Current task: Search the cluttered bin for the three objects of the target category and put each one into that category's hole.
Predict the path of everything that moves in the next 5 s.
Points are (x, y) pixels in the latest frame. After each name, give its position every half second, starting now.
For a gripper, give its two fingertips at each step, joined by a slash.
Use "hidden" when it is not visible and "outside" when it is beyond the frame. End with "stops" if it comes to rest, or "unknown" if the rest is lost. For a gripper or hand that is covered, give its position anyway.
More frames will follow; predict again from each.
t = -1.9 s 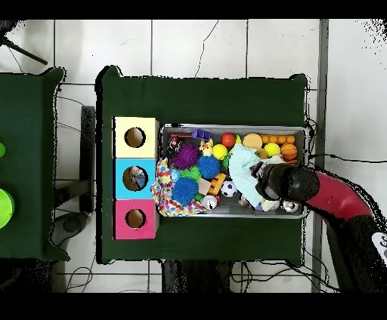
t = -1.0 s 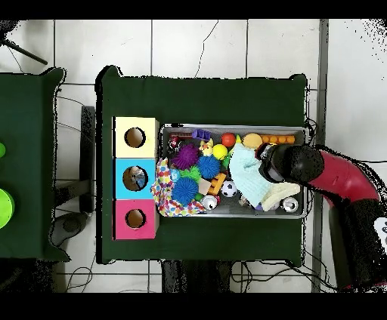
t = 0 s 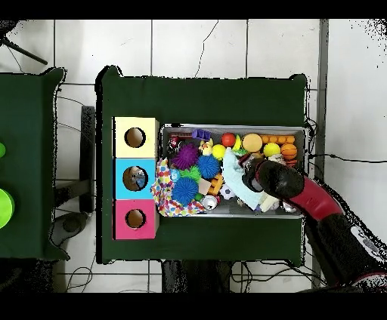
light blue cloth: (242, 177) (238, 175) (224, 170) (185, 174) (161, 174) (167, 174) stops
green spiky toy with eyes: (236, 156) (234, 154) (227, 151) (190, 156) (167, 164) (174, 156) (177, 155) stops
gripper: (240, 159)/(247, 167) (240, 156)/(240, 156) (224, 153)/(224, 153) (187, 160)/(187, 161) (162, 167)/(162, 168) (182, 153)/(183, 166) (207, 147)/(208, 161) (263, 154)/(264, 167) (276, 169)/(278, 181) (262, 174)/(264, 185) (255, 181)/(258, 192)

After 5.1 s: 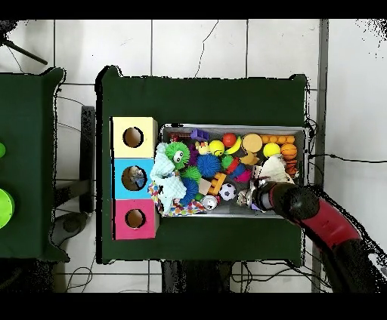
cream cloth: (273, 183) (273, 183) (273, 181) (274, 179) (262, 170) (229, 156) (205, 150) stops
gripper: (256, 184)/(259, 194) (260, 185)/(264, 195) (263, 183)/(263, 183) (263, 180)/(263, 180) (254, 165)/(254, 165) (213, 148)/(213, 148) (184, 149)/(184, 149) (195, 147)/(199, 159) (215, 148)/(217, 160) (262, 160)/(263, 171) (269, 176)/(270, 187)

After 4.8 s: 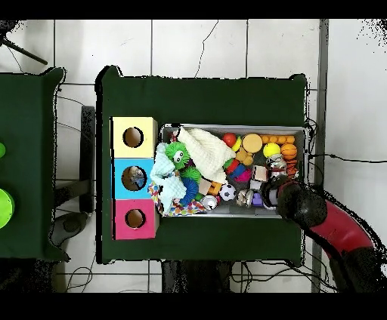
wooden cube: (260, 173) (260, 171) (259, 162) stops
crushed silver can: (276, 163) (277, 163) (278, 162) (279, 161) (279, 162) (278, 163) (279, 164) (281, 162) (282, 159) (285, 155) (278, 162)
gripper: (270, 169)/(271, 180) (262, 176)/(264, 187) (259, 165)/(261, 175) (259, 159)/(262, 169) (258, 160)/(263, 169) (262, 164)/(266, 173) (274, 173)/(279, 182) (279, 170)/(285, 179) (282, 160)/(288, 168) (293, 146)/(300, 153) (301, 141)/(308, 149)

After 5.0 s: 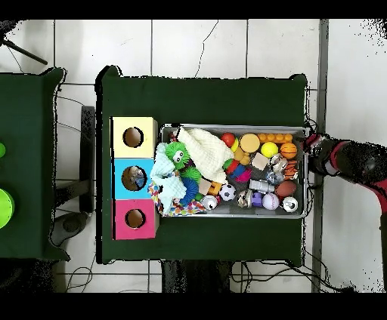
gripper: (301, 141)/(308, 149) (298, 154)/(306, 161) (283, 169)/(291, 177) (261, 174)/(269, 181) (251, 180)/(258, 187) (252, 181)/(259, 189) (273, 173)/(279, 181) (287, 167)/(293, 176) (282, 171)/(288, 179) (271, 178)/(277, 186) (263, 180)/(269, 188)

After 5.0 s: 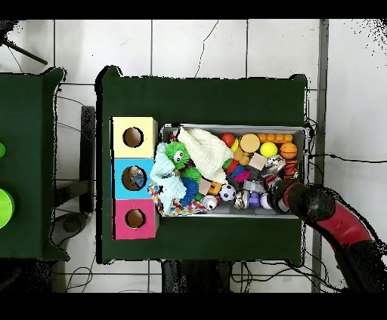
crushed silver can: (275, 164) (275, 162) (277, 158) (279, 154) (278, 158) stops
crushed clear plastic bottle: (270, 178) (272, 176) (274, 173) (275, 169) (270, 174) (270, 174) hidden hidden (269, 174) stops
gripper: (263, 180)/(269, 188) (267, 178)/(272, 186) (274, 172)/(279, 179) (288, 169)/(288, 169) (296, 166)/(296, 166) (290, 162)/(290, 162) (265, 158)/(265, 158) (258, 154)/(258, 154) (267, 161)/(267, 161) (276, 168)/(276, 168) (277, 176)/(277, 176)

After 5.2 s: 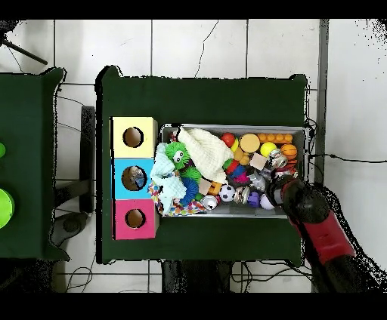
wooden cube: (258, 161) (258, 161) (258, 161) (257, 161) (255, 162) (254, 161) (249, 163) (251, 165) (259, 166) stops
crushed silver can: (278, 159) (278, 159) (278, 158) (278, 157) (277, 157) (277, 158) (275, 161) (274, 165) stops
crushed clear plastic bottle: (269, 174) (269, 174) (268, 174) (266, 174) (264, 174) (263, 175) (260, 177) (261, 180) (266, 183) stops
gray toy block: (258, 182) (258, 182) (257, 182) (256, 182) (254, 182) (253, 182) (250, 183) (250, 184) (253, 184) stops
gripper: (276, 177)/(276, 177) (281, 177)/(282, 186) (277, 174)/(278, 185) (273, 171)/(274, 181) (263, 168)/(263, 178) (263, 166)/(263, 176) (260, 170)/(261, 180) (260, 176)/(262, 186) (270, 178)/(273, 189) (276, 180)/(277, 191) (274, 176)/(276, 186)

